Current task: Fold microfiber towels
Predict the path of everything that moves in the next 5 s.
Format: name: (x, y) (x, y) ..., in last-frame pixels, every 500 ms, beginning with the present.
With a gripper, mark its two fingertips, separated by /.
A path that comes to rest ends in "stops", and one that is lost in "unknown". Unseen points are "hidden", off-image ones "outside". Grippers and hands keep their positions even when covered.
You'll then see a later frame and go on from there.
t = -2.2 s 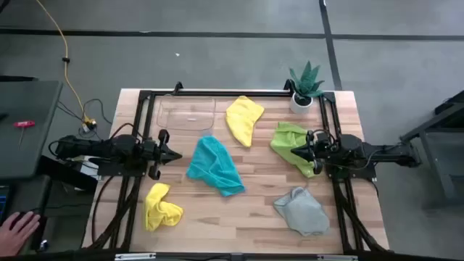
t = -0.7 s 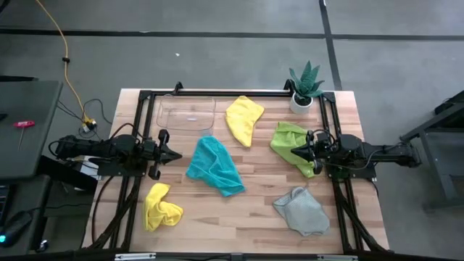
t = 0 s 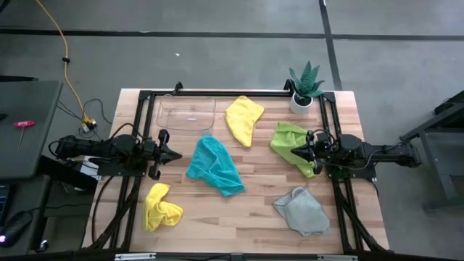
robot's left gripper: (182, 157)/(182, 157) (182, 157)/(182, 157) (182, 157)/(182, 157) (182, 157)/(182, 157) (182, 157)/(182, 157) (182, 157)/(182, 157) (182, 157)/(182, 157) (159, 133)/(159, 133) (188, 143)/(188, 147) (197, 161)/(197, 168) (197, 166)/(195, 173)

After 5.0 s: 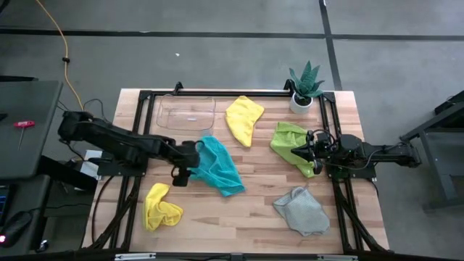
robot's left gripper: (196, 166)/(195, 173) (194, 161)/(193, 168) (190, 164)/(189, 171) (188, 170)/(187, 174) (188, 171)/(188, 171) (189, 166)/(189, 166) stops
robot's right gripper: (291, 151)/(291, 151) (291, 151)/(291, 151) (291, 151)/(291, 151) (291, 151)/(291, 151) (291, 151)/(291, 151) (291, 151)/(291, 151) (304, 123)/(304, 123) (279, 137)/(279, 137) (254, 172)/(254, 172) (246, 193)/(246, 187) (244, 191)/(244, 184)

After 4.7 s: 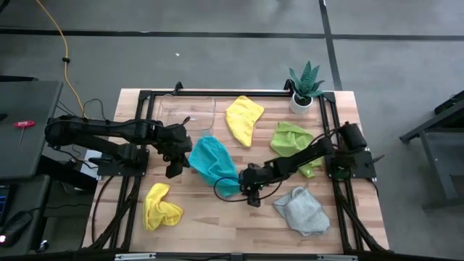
teal microfiber towel: (216, 166) (215, 165) (215, 165) (215, 166) (217, 157) (218, 147) (220, 141) (219, 147) (218, 162) (220, 173) (220, 154)
robot's left gripper: (189, 167)/(189, 167) (189, 167)/(189, 167) (189, 167)/(189, 167) (189, 166)/(189, 167) (191, 157)/(191, 157) (190, 134)/(190, 134) (184, 123)/(184, 123) (181, 145)/(181, 145) (183, 181)/(183, 181) (184, 177)/(184, 177) (181, 136)/(181, 136)
robot's right gripper: (242, 194)/(243, 188) (245, 190)/(245, 183) (244, 186)/(245, 179) (244, 187)/(245, 183) (250, 180)/(250, 180) (255, 143)/(255, 143) (258, 132)/(258, 132) (254, 150)/(254, 150) (254, 190)/(254, 190) (260, 174)/(260, 174) (263, 132)/(263, 132)

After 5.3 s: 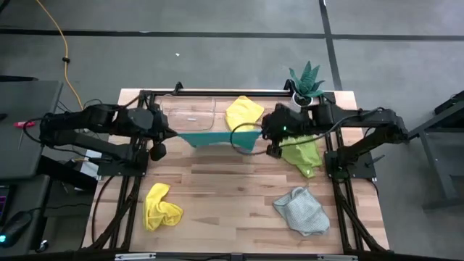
teal microfiber towel: (220, 139) (218, 159) (219, 177) (220, 181) (221, 176) (221, 173) stops
robot's left gripper: (176, 135)/(176, 135) (177, 172)/(177, 172) (178, 199)/(178, 199) (186, 198)/(186, 198) (191, 169)/(191, 169) (186, 164)/(186, 164) (186, 162)/(186, 162) (186, 159)/(187, 160) (187, 157)/(189, 161) (191, 167)/(193, 170) (189, 165)/(191, 169)
robot's right gripper: (261, 135)/(261, 135) (256, 180)/(256, 180) (258, 210)/(258, 210) (258, 197)/(258, 197) (255, 168)/(255, 168) (256, 163)/(256, 163) (255, 163)/(255, 163) (255, 162)/(256, 160) (266, 162)/(271, 156) (263, 169)/(269, 168) (253, 174)/(259, 173)

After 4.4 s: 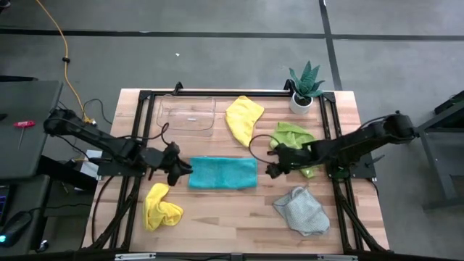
teal microfiber towel: (223, 173) (223, 173) (223, 173) (223, 173) (223, 173) (222, 173) (222, 174) (221, 175) (220, 175) (220, 183) (220, 183)
robot's left gripper: (192, 167)/(193, 171) (190, 165)/(192, 169) (188, 165)/(190, 168) (187, 175)/(187, 180) (190, 183)/(189, 189) (193, 184)/(191, 190) (192, 187)/(191, 188) (191, 188)/(191, 188) (191, 188)/(191, 188) (186, 195)/(186, 196) (187, 184)/(187, 184)
robot's right gripper: (266, 172)/(271, 170) (255, 172)/(261, 171) (248, 173)/(255, 173) (256, 173)/(262, 170) (261, 168)/(265, 163) (260, 165)/(265, 160) (253, 178)/(253, 170) (252, 190)/(251, 181) (255, 186)/(255, 184) (256, 191)/(256, 190) (255, 181)/(255, 181)

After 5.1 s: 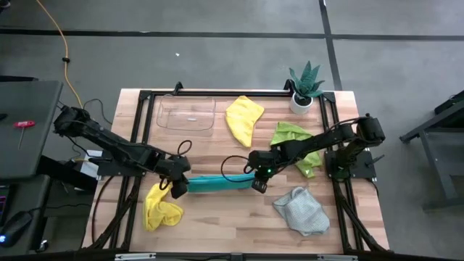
teal microfiber towel: (220, 183) (221, 182) (221, 182) (221, 181) (221, 181) (221, 181) (220, 182) (224, 181) (237, 178) (247, 175) (241, 176)
robot's left gripper: (187, 184)/(187, 184) (187, 183)/(188, 183) (186, 179)/(187, 183) (185, 169)/(187, 174) (185, 178)/(187, 182) (177, 180)/(180, 184) (175, 179)/(178, 183) (175, 180)/(178, 184) (184, 176)/(186, 180) (199, 173)/(200, 176) (214, 184)/(214, 184)
robot's right gripper: (256, 180)/(256, 180) (256, 181)/(256, 181) (256, 180)/(259, 174) (267, 179)/(271, 173) (259, 181)/(264, 181) (250, 180)/(258, 180) (248, 179)/(257, 180) (247, 180)/(252, 180) (267, 172)/(267, 172) (271, 164)/(271, 164) (258, 163)/(258, 163)

